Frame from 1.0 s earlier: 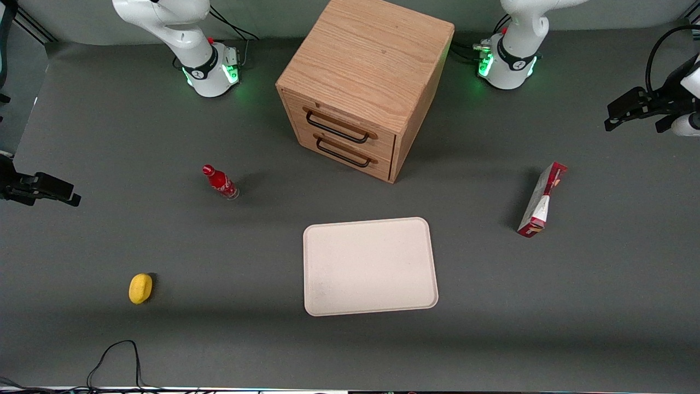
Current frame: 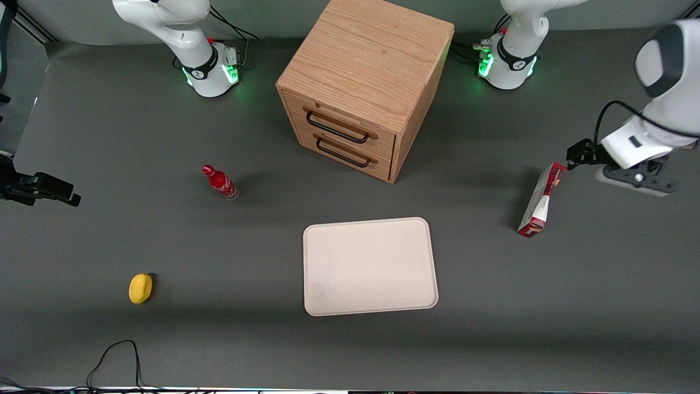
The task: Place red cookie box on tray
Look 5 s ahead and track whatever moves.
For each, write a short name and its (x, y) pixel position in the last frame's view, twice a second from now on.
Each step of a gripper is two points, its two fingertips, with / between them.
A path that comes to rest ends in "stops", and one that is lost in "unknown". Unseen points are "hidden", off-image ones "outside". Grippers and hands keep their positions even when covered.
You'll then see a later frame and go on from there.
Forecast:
red cookie box: (542, 200) (542, 200) (542, 200) (542, 200) (554, 198) (566, 194) (573, 190) (513, 217) (453, 245) (421, 256) (417, 257)
right gripper: (568, 162)/(571, 169) (540, 182)/(552, 189) (528, 194)/(548, 200) (533, 195)/(547, 200) (545, 193)/(559, 199) (559, 190)/(572, 195) (569, 185)/(582, 189) (505, 215)/(520, 217) (442, 245)/(458, 246) (411, 258)/(427, 257) (410, 258)/(427, 257)

